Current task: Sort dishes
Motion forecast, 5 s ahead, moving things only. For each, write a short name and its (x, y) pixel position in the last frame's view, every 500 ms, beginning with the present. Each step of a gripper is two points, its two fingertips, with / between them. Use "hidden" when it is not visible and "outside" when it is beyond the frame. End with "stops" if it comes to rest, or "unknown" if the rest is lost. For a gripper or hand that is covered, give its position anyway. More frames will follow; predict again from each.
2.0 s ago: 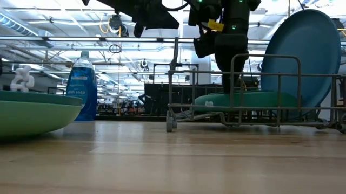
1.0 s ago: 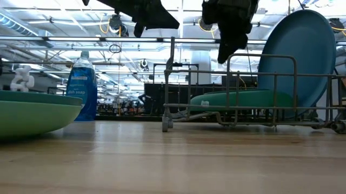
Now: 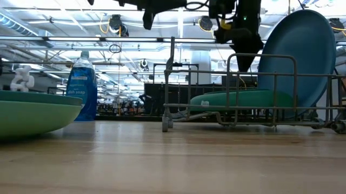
dark green plate: (242, 101) (242, 101) (242, 101) (241, 100) (230, 94) (234, 82) (235, 83) (235, 84) (236, 85) (237, 86) (240, 85)
large blue plate: (297, 64) (297, 64) (298, 64) (298, 63) (288, 60) (292, 61) (293, 61) (294, 61) (295, 61) (291, 66) (291, 67)
gray wire dish rack: (257, 96) (257, 96) (256, 96) (256, 95) (244, 86) (246, 86) (247, 88) (248, 90) (249, 92) (249, 95) (250, 95)
robot's left gripper: (186, 3)/(186, 3) (186, 4)/(186, 4) (186, 1)/(186, 1) outside outside outside (184, 7)/(184, 7) (208, 9)/(207, 18) (222, 57)/(213, 76) (218, 58)/(216, 78) (215, 69)/(215, 75)
robot's right gripper: (240, 74)/(243, 74) (241, 89)/(246, 88) (248, 94)/(254, 96) (248, 102)/(252, 107) (239, 101)/(244, 108) (236, 103)/(236, 104) (235, 100)/(235, 100) (234, 100)/(234, 100) (233, 100)/(233, 100) stops

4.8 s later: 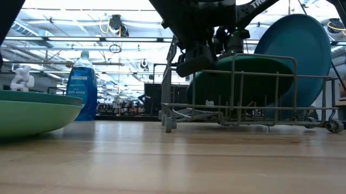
dark green plate: (240, 85) (241, 85) (241, 77) (239, 70) (225, 67) (219, 64) (218, 62) (217, 58) (222, 41) (228, 16) (223, 2)
large blue plate: (291, 67) (291, 67) (296, 62) (299, 58) (289, 57) (281, 55) (281, 55) (288, 51) (291, 50) stops
gray wire dish rack: (250, 95) (250, 95) (245, 94) (241, 93) (230, 93) (221, 93) (221, 93) (226, 92) stops
robot's left gripper: (215, 68)/(215, 79) (214, 67)/(214, 73) (213, 56)/(213, 60) (205, 41)/(205, 42) (194, 35)/(194, 35) (191, 26)/(191, 26) (190, 25)/(190, 25) (187, 16)/(188, 16) (182, 2)/(182, 2) outside outside
robot's right gripper: (231, 101)/(231, 101) (232, 100)/(232, 100) (227, 70)/(228, 72) (224, 35)/(225, 38) (221, 23)/(222, 27) (218, 15)/(218, 19) (219, 10)/(218, 15) (218, 10)/(218, 14) (218, 9)/(218, 13) outside outside

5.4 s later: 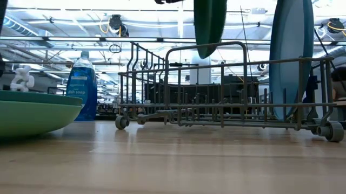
dark green plate: (210, 4) (217, 19) (233, 18) (248, 16) (245, 16) (231, 7) (236, 5) (220, 10) (212, 23) (233, 28) (249, 27)
robot's left gripper: outside (209, 19)/(209, 19) (221, 14)/(221, 14) (226, 24)/(226, 24) (227, 16)/(227, 16) (224, 11)/(224, 11) (223, 15)/(223, 15) (213, 18)/(213, 18) (205, 31)/(205, 31) (219, 33)/(219, 33) (236, 36)/(236, 36)

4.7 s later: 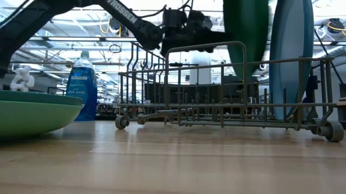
dark green plate: (246, 25) (251, 28) (247, 35) (242, 43) (232, 54) (231, 55) (231, 53) (216, 39) (226, 33) (235, 33) (238, 33)
large blue plate: (291, 50) (292, 50) (292, 50) (293, 50) (287, 56) (285, 56) (285, 56) (279, 48) (284, 46) (289, 46) (290, 45)
gray wire dish rack: (228, 92) (228, 92) (228, 92) (229, 92) (229, 93) (229, 94) (229, 94) (213, 92) stops
robot's left gripper: (230, 33)/(230, 33) (234, 37)/(234, 37) (221, 31)/(221, 31) (214, 33)/(214, 33) (206, 32)/(206, 32) (206, 27)/(206, 27) (208, 21)/(208, 21) (201, 4)/(201, 6) outside outside (183, 11)/(185, 7)
robot's right gripper: outside outside outside outside outside (224, 17)/(229, 16) (224, 20)/(226, 20) (221, 15)/(221, 15) (223, 10)/(223, 10) outside outside

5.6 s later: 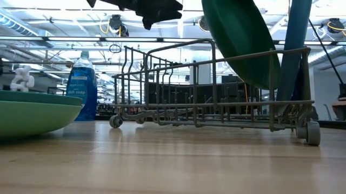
dark green plate: (241, 33) (248, 36) (259, 37) (262, 37) (255, 34) (249, 31) (259, 32) (264, 33) (257, 33) (246, 32) (249, 39)
large blue plate: (292, 45) (294, 45) (306, 44) (314, 43) (315, 42) (317, 42) (321, 41) (330, 41) (325, 40) (315, 38) (316, 37)
gray wire dish rack: (214, 91) (214, 91) (222, 90) (228, 90) (231, 89) (235, 89) (240, 89) (245, 88) (240, 88) (229, 88) (228, 88)
robot's left gripper: (181, 16)/(182, 9) (183, 9)/(182, 1) (183, 9)/(183, 1) (183, 8)/outside outside outside outside outside outside outside outside
robot's right gripper: outside outside (238, 0)/(238, 0) outside outside outside outside outside outside outside outside

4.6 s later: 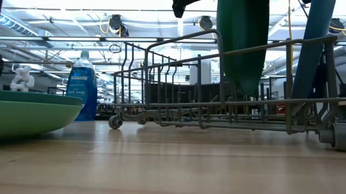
dark green plate: (243, 31) (251, 41) (251, 46) (253, 47) (255, 47) (268, 48) (274, 48) stops
large blue plate: (311, 38) (317, 37) (310, 36) (309, 36) (316, 35) (333, 35) (342, 36) (341, 36) (339, 36) stops
gray wire dish rack: (225, 88) (229, 88) (223, 86) (223, 86) (227, 86) (241, 85) (247, 85) stops
robot's right gripper: outside outside (248, 1)/(246, 0) (252, 2)/outside outside outside outside outside outside outside outside

